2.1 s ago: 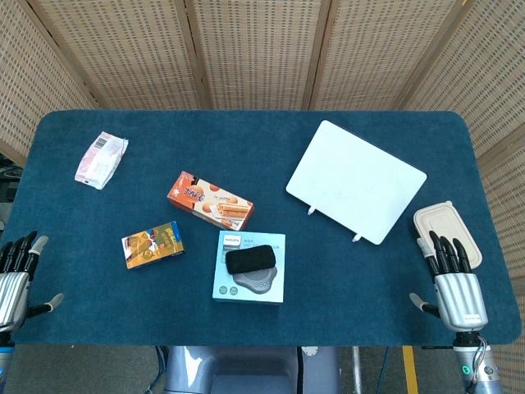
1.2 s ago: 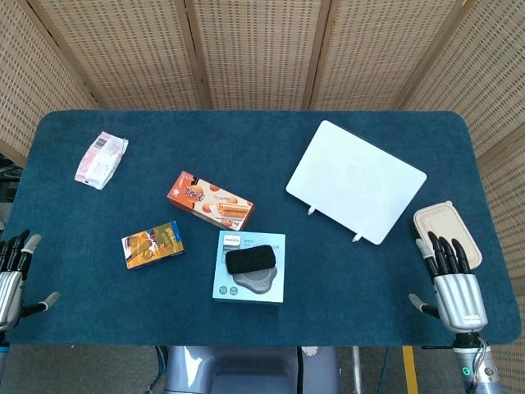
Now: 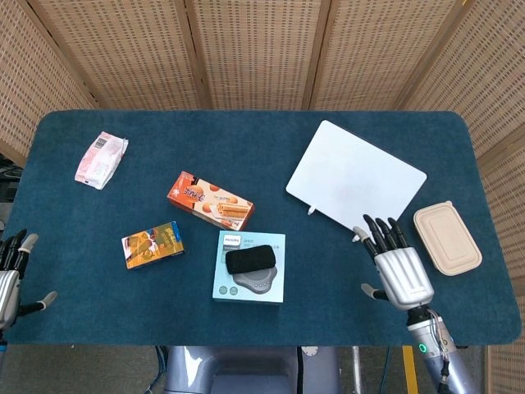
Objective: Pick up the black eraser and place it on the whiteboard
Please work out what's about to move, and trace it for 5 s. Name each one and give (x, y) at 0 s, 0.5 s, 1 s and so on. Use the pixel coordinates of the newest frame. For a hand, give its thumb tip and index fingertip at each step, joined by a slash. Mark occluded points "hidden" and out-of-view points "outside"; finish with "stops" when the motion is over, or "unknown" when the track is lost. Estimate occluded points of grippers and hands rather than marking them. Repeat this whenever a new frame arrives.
right robot hand: (363, 286)/(355, 228) (332, 280)/(319, 229) (305, 282)/(291, 233) (288, 282)/(274, 237) (285, 272)/(272, 230) (281, 270)/(269, 231) (273, 270)/(260, 237) (267, 267)/(256, 238) (264, 264)/(257, 241) (266, 261)/(259, 240) (268, 259)/(262, 237)

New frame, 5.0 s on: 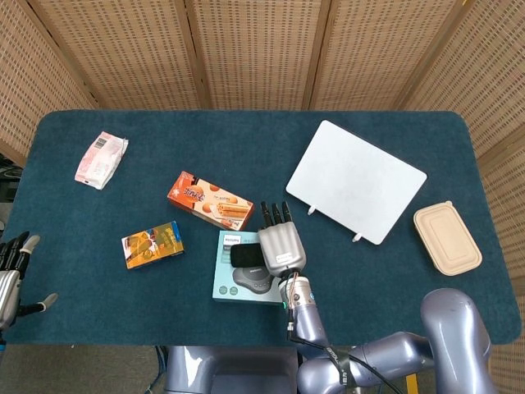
black eraser: (255, 254) (266, 237) (300, 208) (349, 188) (361, 187) (362, 187) (366, 182) (369, 180) stops
left robot hand: (56, 295)/(38, 237) (56, 295)/(38, 237) (57, 295)/(39, 237) (63, 297)/(47, 239) (67, 297)/(52, 239) (68, 296)/(53, 239) (69, 297)/(55, 240) (70, 297)/(56, 240) stops
right robot hand: (268, 259)/(262, 237) (280, 241)/(275, 221) (316, 227)/(318, 195) (358, 208)/(370, 181) (368, 206)/(381, 182) (369, 204)/(380, 182) (374, 199)/(384, 177) (378, 198)/(387, 176) (380, 199)/(389, 176) (380, 200)/(389, 177) (378, 202)/(390, 171)

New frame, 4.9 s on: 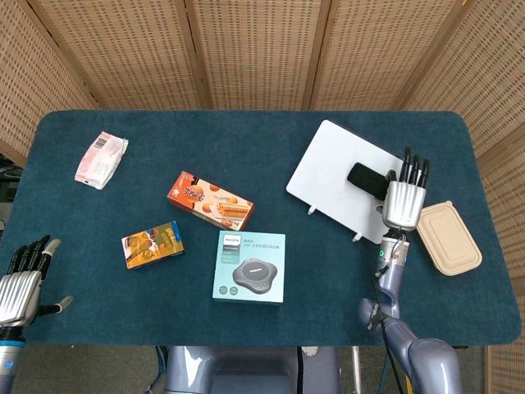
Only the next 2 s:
left robot hand: (71, 298)/(59, 240) (71, 297)/(58, 240) (71, 296)/(57, 239) (68, 296)/(52, 239) (63, 295)/(44, 237)
right robot hand: (378, 201)/(388, 177) (379, 205)/(398, 153) (380, 211)/(406, 164) (398, 240)/(430, 189) (411, 275)/(438, 222)

